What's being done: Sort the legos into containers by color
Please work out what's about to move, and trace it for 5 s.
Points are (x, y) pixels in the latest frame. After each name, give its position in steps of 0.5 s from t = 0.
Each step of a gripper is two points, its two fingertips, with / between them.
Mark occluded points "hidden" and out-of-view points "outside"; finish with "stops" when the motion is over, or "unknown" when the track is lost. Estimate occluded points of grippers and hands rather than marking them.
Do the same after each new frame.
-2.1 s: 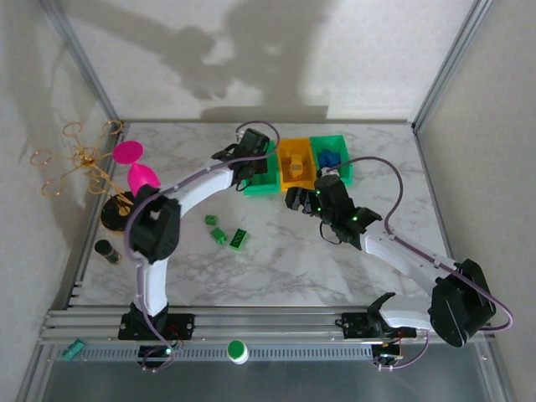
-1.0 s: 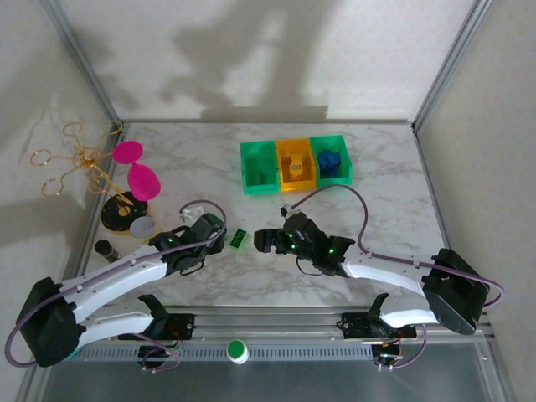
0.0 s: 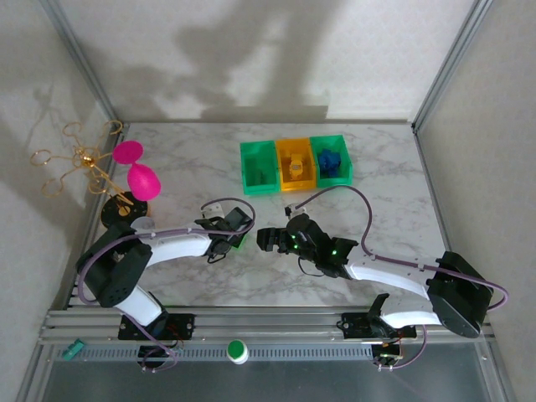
robot's left gripper: (212, 235)/(228, 229) (215, 233)/(225, 230) (219, 211)/(228, 208) (251, 172)/(260, 171) (256, 166)/(264, 164) (258, 163)/(270, 162) (255, 153)/(267, 151) (222, 171)/(235, 168) (201, 210)/(218, 206) (205, 219)/(222, 217) (209, 219)/(219, 218)
robot's right gripper: (261, 234)/(287, 233) (261, 234)/(287, 233) (270, 225)/(296, 227) (292, 201)/(318, 209) (295, 201)/(320, 209) (294, 202)/(320, 210) (293, 203)/(318, 210) (276, 216)/(301, 218) (262, 227)/(287, 227) stops

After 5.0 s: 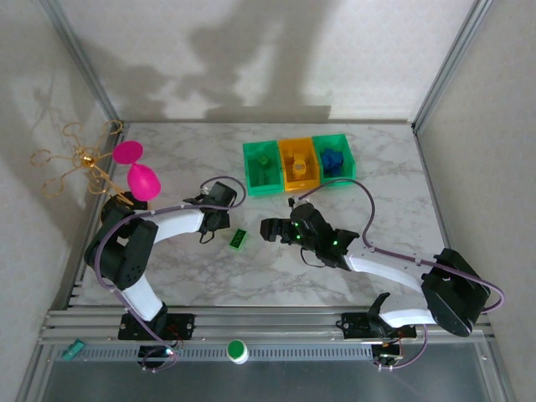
robot's left gripper: (209, 219)/(218, 218) (216, 206)/(224, 205) (243, 167)/(252, 165) (260, 153)/(269, 152) (255, 156)/(263, 155) (255, 159)/(266, 158) (250, 148)/(263, 146) (227, 193)/(241, 192) (223, 235)/(241, 236) (234, 241)/(247, 242) (237, 239)/(243, 239)
robot's right gripper: (264, 225)/(290, 225) (273, 217)/(299, 219) (287, 204)/(312, 209) (292, 203)/(317, 209) (296, 203)/(320, 210) (296, 205)/(321, 212) (296, 205)/(321, 212) (284, 221)/(309, 224) (284, 229)/(309, 232) stops

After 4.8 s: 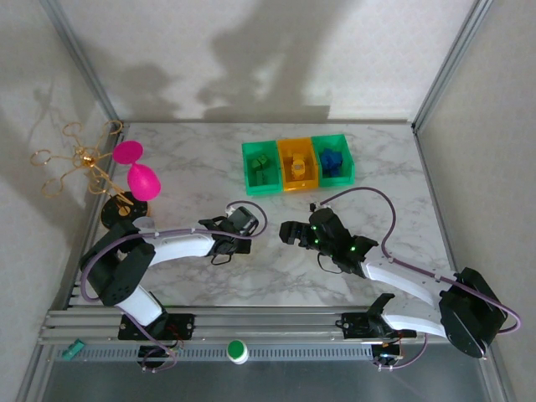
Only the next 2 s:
robot's left gripper: (237, 241)/(244, 241) (247, 214)/(254, 214) (258, 171)/(265, 170) (259, 165)/(266, 165) (246, 166)/(265, 164)
robot's right gripper: (284, 229)/(309, 232) (291, 221)/(316, 226) (296, 210)/(321, 217) (299, 208)/(323, 216) (320, 195)/(345, 206)

